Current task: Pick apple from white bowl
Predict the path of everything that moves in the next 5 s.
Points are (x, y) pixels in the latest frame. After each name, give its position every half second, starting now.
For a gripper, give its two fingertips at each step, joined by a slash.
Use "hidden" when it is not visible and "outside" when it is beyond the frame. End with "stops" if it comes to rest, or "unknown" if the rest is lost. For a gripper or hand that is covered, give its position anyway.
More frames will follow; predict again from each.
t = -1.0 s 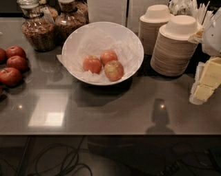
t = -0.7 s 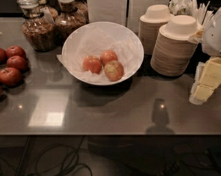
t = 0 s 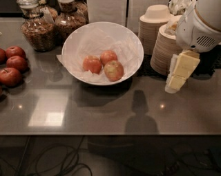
robot gripper: (170, 91)/(165, 32) (159, 86)/(154, 30) (143, 81)/(140, 29) (126, 75)/(125, 27) (110, 72)/(108, 27) (104, 73)/(100, 31) (97, 73)/(95, 35) (95, 72)/(93, 37) (94, 73)/(93, 39) (95, 75)/(92, 45) (95, 76)/(91, 50)

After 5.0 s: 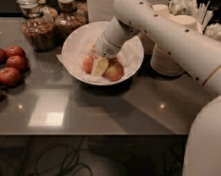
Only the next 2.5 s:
red apple: (92, 65) (92, 64) (92, 63) (93, 61) (95, 54) (96, 46)
red apple: (109, 58) (109, 58) (109, 58) (109, 58) (108, 58) (104, 58)
robot gripper: (95, 76)/(91, 50) (93, 75)/(90, 55) (90, 75)/(89, 56) (91, 73)/(90, 54) (94, 66)/(92, 45) (95, 59)/(93, 36)

